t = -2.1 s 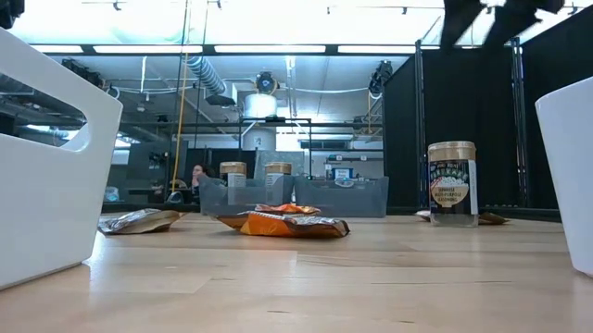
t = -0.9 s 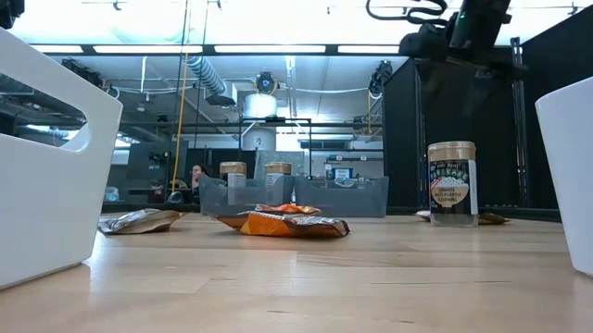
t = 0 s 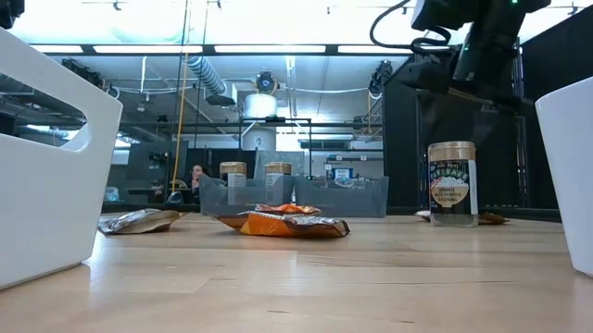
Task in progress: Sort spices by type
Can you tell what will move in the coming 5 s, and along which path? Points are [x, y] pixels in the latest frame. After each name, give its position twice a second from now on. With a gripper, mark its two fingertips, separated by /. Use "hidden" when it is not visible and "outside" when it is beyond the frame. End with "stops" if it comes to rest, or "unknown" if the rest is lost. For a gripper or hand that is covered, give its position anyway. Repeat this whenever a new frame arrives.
seasoning jar with tan lid: [453, 184] [447, 183] [437, 182] [430, 183] [430, 183] [430, 183] [428, 183] [400, 174] [353, 129] [319, 110] [293, 114]
robot's right gripper: [425, 147]/[468, 158] [428, 147]/[461, 157] [425, 145]/[448, 153] [412, 140]/[451, 155] [402, 134]/[441, 150] [402, 163]/[441, 172] [408, 162]/[436, 169] [387, 153]/[414, 164] [338, 102]/[361, 121] [297, 80]/[317, 98] [262, 89]/[282, 106]

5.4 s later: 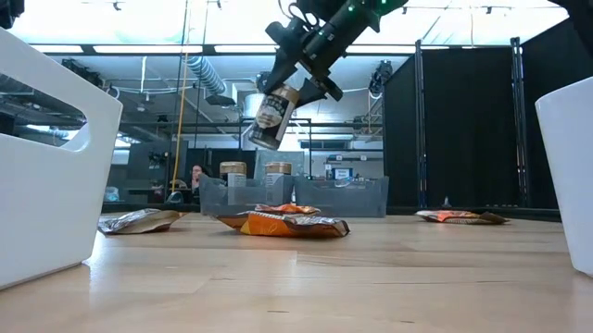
seasoning jar with tan lid: [273, 117] [262, 132] [248, 148] [255, 159] [260, 169] [265, 170] [262, 172] [258, 179] [254, 184] stops
robot's right gripper: [264, 92]/[284, 108] [255, 109]/[274, 124] [241, 127]/[261, 135] [240, 145]/[258, 149] [254, 152]/[270, 157] [258, 154]/[274, 160] [253, 159]/[269, 165] [248, 158]/[267, 165] [252, 151]/[269, 157] [336, 109]/[342, 114] [424, 130]/[437, 136]

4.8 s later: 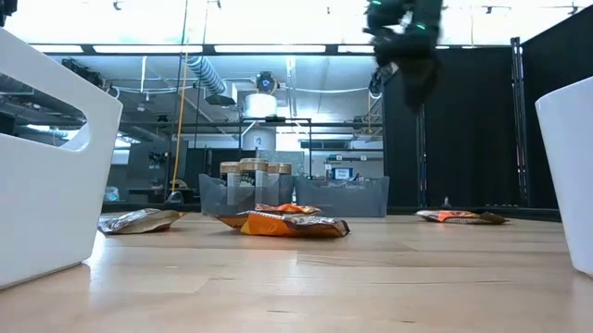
red-orange and brown packet: [461, 217] [459, 213] [457, 209] [443, 200] [378, 173] [339, 182] [339, 207] stops
red-orange foil packet: [287, 211] [287, 211] [287, 211] [287, 211] [287, 211] [287, 211] [287, 211] [287, 211] [287, 211] [279, 166] [290, 149]
robot's left gripper: outside outside outside outside outside outside outside outside outside outside [173, 31]/[184, 2]
robot's right gripper: [407, 105]/[413, 113] [442, 177]/[455, 177] [453, 225]/[464, 219] [435, 196]/[437, 196] [339, 124]/[340, 124] [329, 169]/[338, 171] [292, 112]/[298, 120] [282, 160]/[285, 160] [292, 227]/[295, 219] [292, 202]/[292, 202] [309, 89]/[310, 88]

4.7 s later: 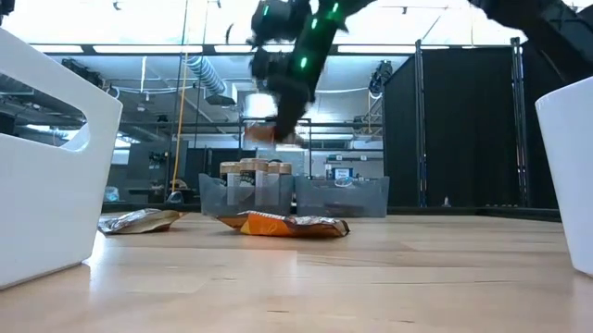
red-orange foil packet: [273, 136] [301, 158] [324, 181] [329, 203] stops
silver and brown foil packet: [139, 221] [139, 221] [139, 221] [140, 221] [156, 210] [217, 162] [278, 114] [320, 117] [340, 151] [346, 177] [348, 195]
robot's left gripper: outside [162, 77]/[172, 59] [145, 162]/[145, 149] [141, 188]/[119, 186] [147, 235]/[125, 242] [162, 231]/[161, 231] [272, 119]/[274, 118] [315, 113]/[316, 113] [330, 148]/[334, 147] [336, 145]/[347, 145] [327, 109]/[319, 96]
robot's right gripper: [279, 144]/[280, 144] [320, 104]/[321, 104] [311, 132]/[316, 133] [305, 120]/[310, 123] [304, 105]/[309, 110] [322, 35]/[326, 43] outside outside outside outside outside

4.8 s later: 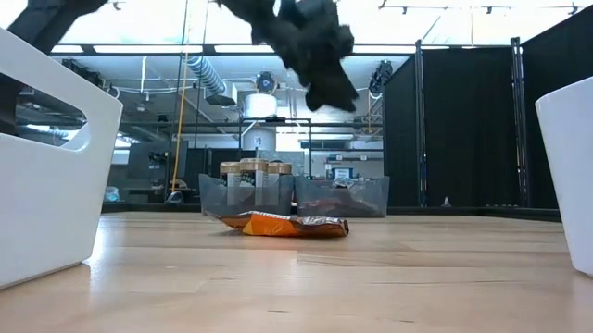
orange and silver foil packet: [284, 224] [284, 224] [289, 225] [297, 223] [349, 181] [360, 137] [353, 158] [347, 180] [344, 189] stops
robot's left gripper: [354, 111]/[356, 100] [286, 134]/[266, 121] [262, 210]/[248, 218] [269, 230]/[266, 234] [325, 177]/[325, 177] [347, 133]/[347, 133] [322, 140]/[322, 140] [326, 144]/[331, 143] [327, 20]/[328, 6] outside outside

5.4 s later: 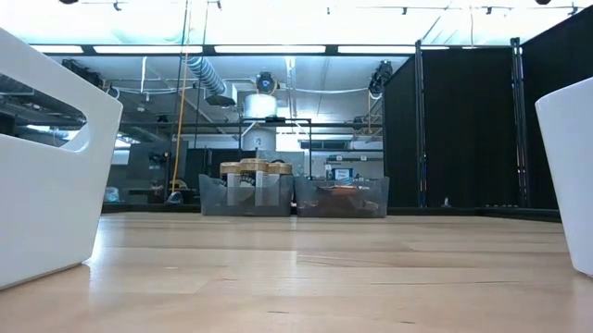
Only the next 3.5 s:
robot's left gripper: outside [141, 23]/[133, 1] [163, 67]/[160, 51] [162, 79]/[155, 62] [146, 70]/[128, 49] stops
robot's right gripper: outside outside outside [527, 9]/[508, 22] [516, 52]/[499, 62] [508, 57]/[494, 66] stops

